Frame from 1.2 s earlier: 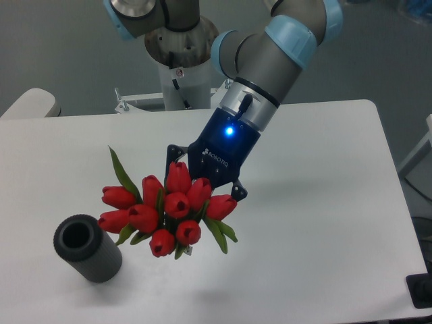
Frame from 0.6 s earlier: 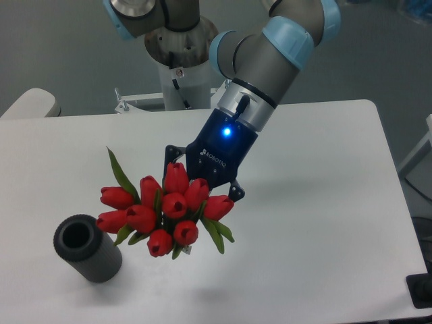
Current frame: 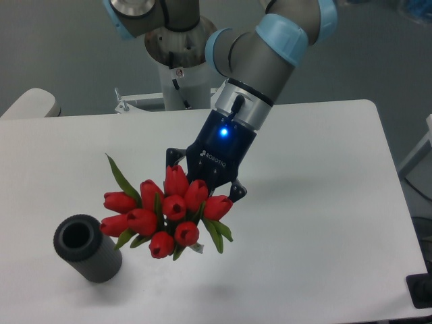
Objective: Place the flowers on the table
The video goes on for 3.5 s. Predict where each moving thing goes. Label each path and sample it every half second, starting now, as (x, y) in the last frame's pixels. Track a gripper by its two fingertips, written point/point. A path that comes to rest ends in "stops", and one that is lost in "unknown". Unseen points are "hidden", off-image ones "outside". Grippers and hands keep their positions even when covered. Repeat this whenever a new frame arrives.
red tulip bouquet: (172, 214) (174, 215) (195, 207) (216, 199) (229, 201) (235, 210) (237, 217) (239, 225)
gripper: (186, 232)/(169, 222) (192, 228)/(176, 219) (213, 209)/(201, 202) (238, 196)/(228, 189) (242, 202)/(233, 194) (251, 210)/(244, 202) (254, 223)/(240, 208) (271, 239)/(246, 216)

